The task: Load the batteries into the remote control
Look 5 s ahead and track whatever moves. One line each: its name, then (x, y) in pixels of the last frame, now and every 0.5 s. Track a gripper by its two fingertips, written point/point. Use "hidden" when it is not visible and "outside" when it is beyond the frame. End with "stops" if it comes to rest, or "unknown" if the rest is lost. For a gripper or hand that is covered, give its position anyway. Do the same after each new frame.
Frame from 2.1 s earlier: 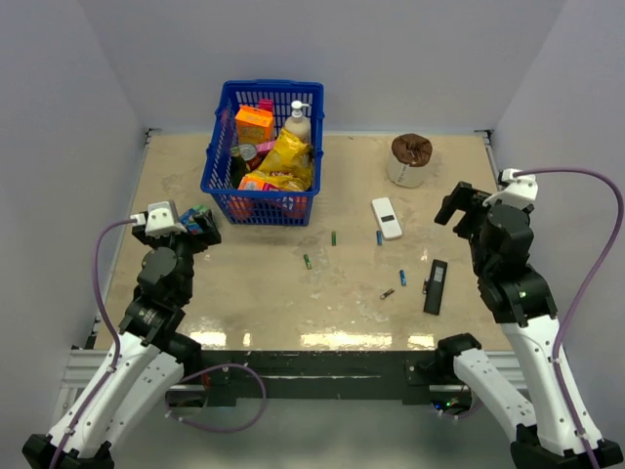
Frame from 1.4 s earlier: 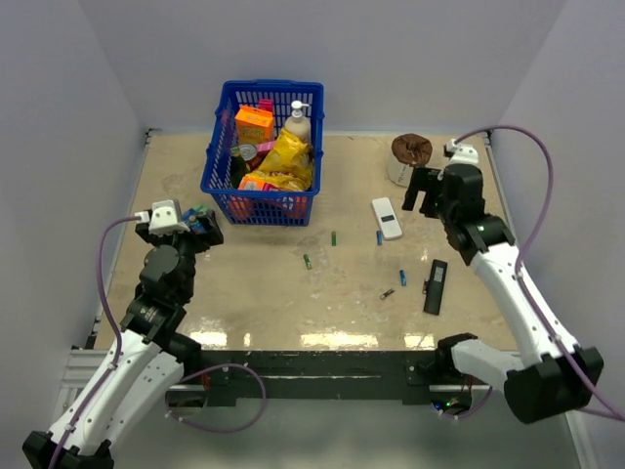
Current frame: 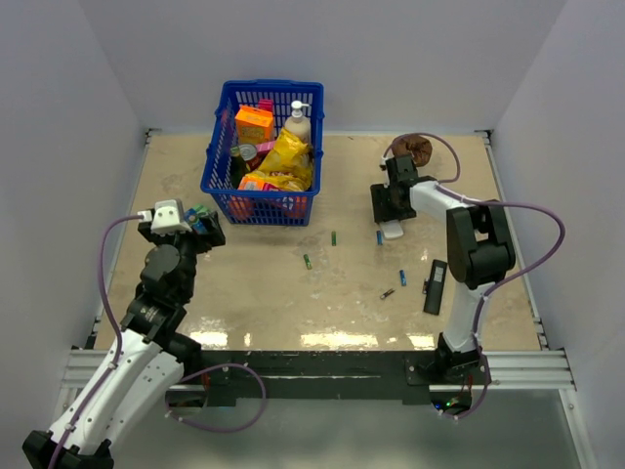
white remote control: (388, 218) (397, 213) (369, 215) (322, 245) (291, 252) (277, 252) (273, 251) (271, 251) (273, 256) (280, 273) (280, 275)
robot's left gripper: (176, 217)/(214, 211) (184, 215)/(222, 212) (250, 210)/(278, 222) (283, 229)/(301, 232) (280, 252)/(298, 251) (285, 259)/(293, 258) (278, 256)/(287, 254) (279, 259)/(286, 258) (279, 263)/(282, 263) (274, 279)/(277, 280) (272, 276)/(275, 277)
robot's right gripper: (379, 220)/(399, 218) (391, 213)/(410, 211) (356, 220)/(374, 210) (316, 258)/(326, 239) (292, 266)/(299, 244) (282, 266)/(289, 245) (287, 266)/(294, 245) (285, 268)/(291, 247) (284, 272)/(292, 250) (302, 267)/(322, 256) (300, 280)/(317, 277)

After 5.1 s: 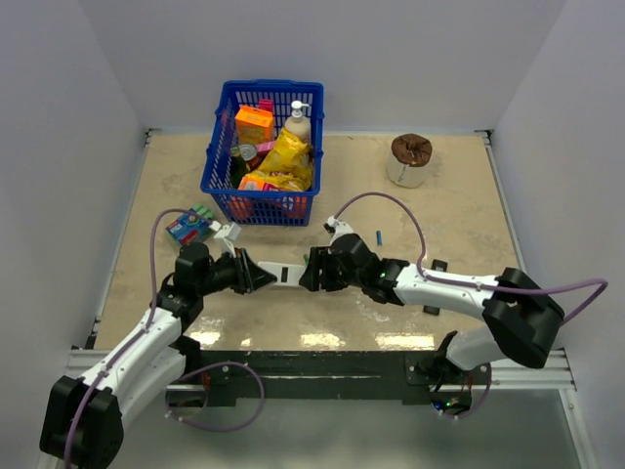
white remote control: (280, 275) (281, 278) (282, 275) (284, 271) (281, 270) (274, 274) (272, 273) (271, 277) (270, 280) stops
white battery cover: (298, 276) (299, 281) (300, 277) (303, 272) (308, 273) (322, 279) (318, 292) (310, 293) (305, 291) (312, 289) (323, 289)
robot's left gripper: (272, 276)/(275, 276) (274, 280)/(277, 280) (277, 276)/(279, 277) (276, 273)/(279, 274) (276, 272)/(278, 273) (267, 277)/(271, 277) (265, 276)/(269, 276) (263, 284)/(267, 283) stops
robot's right gripper: (300, 281)/(316, 279) (294, 279)/(307, 278) (303, 276)/(309, 276) (306, 272)/(308, 272) (311, 272)/(311, 272) (320, 278)/(320, 278) (317, 293)/(317, 293) (307, 291)/(307, 291) (302, 291)/(302, 291) (311, 288)/(311, 288) (323, 286)/(323, 286)

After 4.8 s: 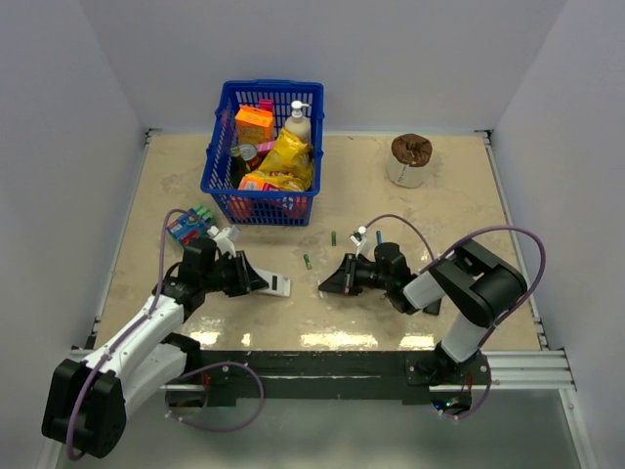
white remote control: (269, 282) (269, 282) (270, 280) (274, 274) (279, 269) (272, 261) (263, 255) stops
robot's left gripper: (263, 284)/(267, 284) (262, 284)/(267, 283) (262, 284)/(266, 283) (262, 277)/(266, 276) (272, 273)/(275, 275) (264, 264)/(267, 265) (255, 259)/(259, 261) stops
robot's right gripper: (319, 286)/(319, 286) (333, 276)/(335, 276) (330, 283)/(344, 277) (324, 272)/(354, 261) (351, 257)/(381, 256) (343, 262)/(362, 260) (306, 260)/(314, 258) (307, 264)/(315, 262) (304, 263)/(311, 261) (301, 258)/(308, 256) (311, 257)/(312, 257)

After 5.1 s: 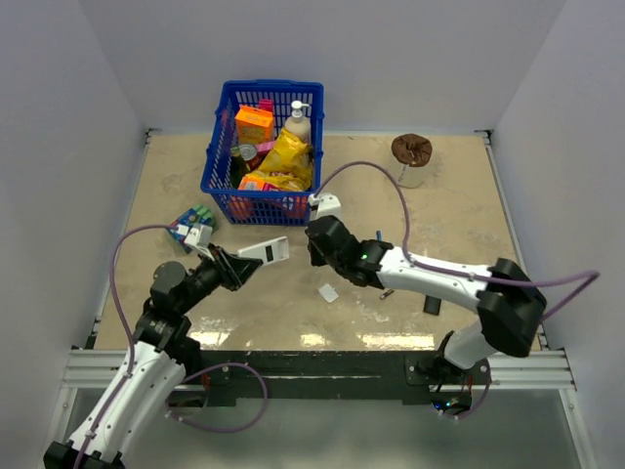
white remote control: (263, 253) (268, 243) (268, 237) stops
robot's left gripper: (257, 258)/(261, 259) (263, 250)/(265, 251) (263, 243)/(265, 244) stops
robot's right gripper: (311, 246)/(312, 245) (299, 215)/(300, 214) (293, 215)/(294, 214) (287, 214)/(288, 214) (285, 216)/(287, 215) (285, 215)/(286, 215) (286, 217)/(287, 216) (283, 218)/(284, 217) (284, 220)/(287, 217) (282, 225)/(288, 220) (278, 232)/(293, 218)

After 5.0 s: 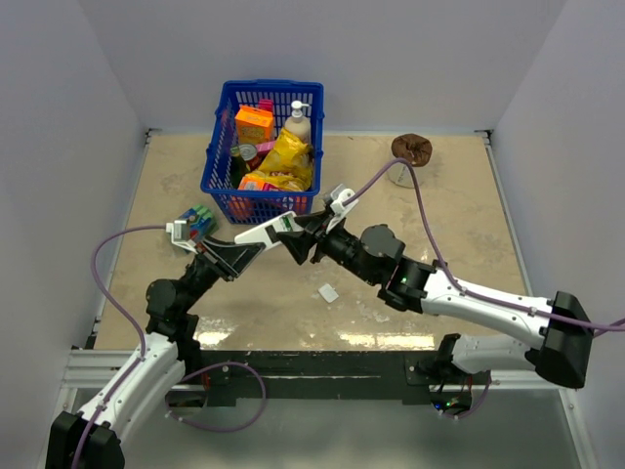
white remote control: (266, 234) (267, 237) (273, 243) (278, 247) (280, 249) (281, 248) (281, 246) (280, 242) stops
green battery: (286, 224) (287, 229) (295, 237) (300, 242) (303, 244) (305, 243) (305, 242) (304, 237) (301, 236) hidden hidden
robot's left gripper: (262, 241)/(263, 242) (261, 243)/(261, 245) (269, 249)/(269, 251) (272, 252)/(272, 254) (275, 253)/(275, 255) (276, 252)/(276, 254) (276, 250)/(276, 252) (276, 245)/(276, 247) (272, 249)/(273, 249) stops
robot's right gripper: (279, 232)/(295, 217) (292, 226)/(314, 204) (302, 247)/(315, 206) (304, 250)/(306, 226) (302, 242)/(303, 226) (300, 238)/(300, 231) (297, 236)/(298, 230) (291, 223)/(298, 205) (298, 223)/(308, 217) (297, 231)/(306, 227) (295, 229)/(302, 226)

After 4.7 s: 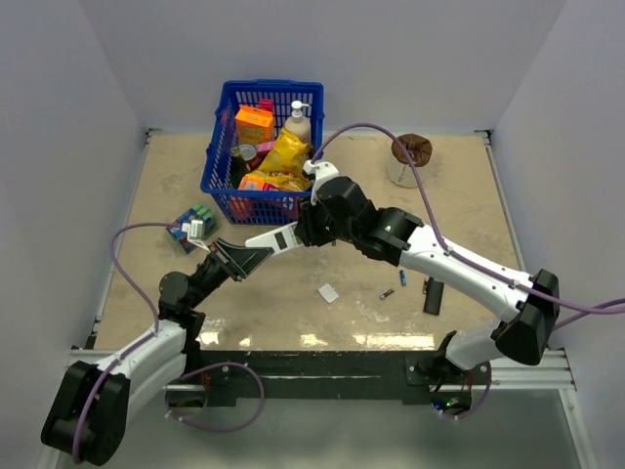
white remote control: (276, 240) (276, 240) (276, 241) (278, 247) (263, 254) (265, 258) (268, 258) (270, 259) (271, 260) (273, 256) (275, 252)
blue battery: hidden hidden hidden hidden hidden hidden (379, 237) (379, 237) (380, 237) (364, 241) (310, 240)
robot's left gripper: (271, 247)/(272, 248) (271, 247)/(271, 247) (271, 248)/(272, 248) (271, 254)/(273, 254) (257, 260)/(261, 259) (259, 263)/(262, 263) (262, 263)/(265, 263) (263, 264)/(267, 264) (264, 265)/(267, 266) (268, 266)/(271, 267) (270, 257)/(272, 259)
robot's right gripper: (296, 231)/(304, 227) (295, 227)/(299, 225) (286, 228)/(290, 226) (307, 235)/(321, 228) (326, 280)/(338, 275) (349, 254)/(368, 254) (377, 227)/(392, 228) (375, 230)/(384, 230) (378, 232)/(380, 232) (363, 221)/(364, 221) (305, 227)/(307, 226)

